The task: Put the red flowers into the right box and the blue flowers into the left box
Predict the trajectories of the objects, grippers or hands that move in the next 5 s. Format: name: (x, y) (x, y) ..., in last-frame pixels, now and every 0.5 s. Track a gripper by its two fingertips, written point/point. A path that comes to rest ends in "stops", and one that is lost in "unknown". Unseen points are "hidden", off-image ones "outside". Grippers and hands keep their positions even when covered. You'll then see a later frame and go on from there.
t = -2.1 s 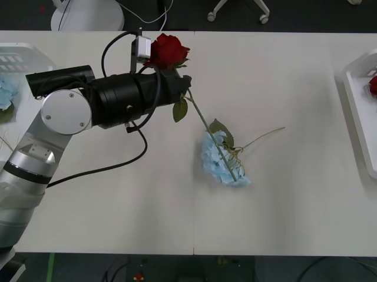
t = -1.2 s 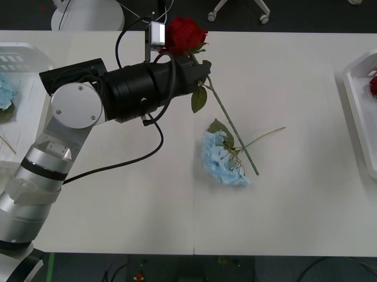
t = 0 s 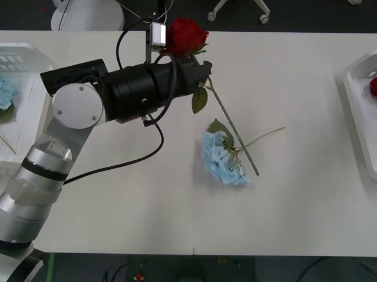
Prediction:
robot's left gripper: (208, 68)/(208, 68) (208, 68)/(208, 68) (209, 68)/(208, 68) (208, 67)/(208, 67) (209, 66)/(208, 67) (209, 66)/(209, 66) (209, 66)/(208, 66) (216, 62)/(204, 68) (199, 67)/(184, 79) (130, 69)/(118, 76) (111, 116)/(102, 103)
robot's right gripper: outside (326, 68)/(348, 62) (314, 87)/(321, 87) (294, 130)/(299, 123) (267, 147)/(275, 135) (231, 152)/(241, 143) (232, 149)/(232, 149) (232, 149)/(232, 149) (234, 149)/(234, 148) (322, 109)/(323, 109) outside

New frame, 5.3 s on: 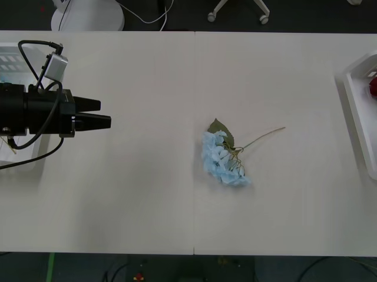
robot's left gripper: (109, 121)/(100, 106) (109, 123)/(100, 107) (123, 127)/(113, 112) (126, 127)/(116, 112) (129, 125)/(118, 111) (129, 126)/(118, 111) (129, 126)/(118, 112) (128, 124)/(117, 110) stops
robot's right gripper: outside outside outside outside outside (331, 130)/(325, 102) (295, 144)/(285, 120) (265, 152)/(256, 129) (257, 153)/(249, 130) (255, 157)/(247, 135) (249, 149)/(248, 147)

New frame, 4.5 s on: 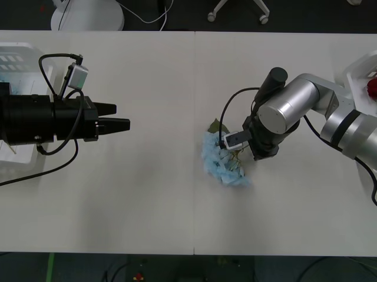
blue hydrangea flower: (235, 153) (234, 151) (224, 115) (209, 57) (178, 37) (150, 35) (143, 38) (145, 41) (141, 40) (111, 32) (46, 26)
robot's left gripper: (128, 123)/(117, 109) (128, 122)/(116, 109) (128, 122)/(116, 109) (128, 122)/(117, 109) (130, 122)/(123, 108) (163, 126)/(156, 121) (166, 102)/(160, 103) (164, 99)/(164, 99) (164, 99)/(164, 99) (142, 91)/(142, 91) (61, 75)/(61, 75)
robot's right gripper: (255, 157)/(247, 135) (249, 149)/(248, 147) (242, 141)/(242, 141) (220, 75)/(220, 75) (185, 56)/(185, 56) (145, 49)/(145, 49) (141, 58)/(141, 58) (141, 58)/(141, 58) (136, 61)/(145, 53) (145, 67)/(158, 51) (229, 90)/(229, 59)

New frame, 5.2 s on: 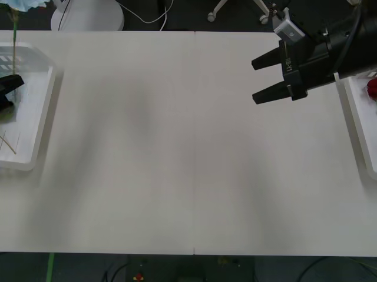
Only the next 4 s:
blue hydrangea flower: (13, 26) hidden hidden hidden (12, 90) stops
robot's left gripper: (20, 78)/(20, 78) outside outside outside outside (80, 120)/(64, 100) (117, 139)/(107, 110) (150, 149)/(139, 118) (140, 129)/(130, 100)
robot's right gripper: (254, 96)/(253, 67) (292, 102)/(292, 75) stops

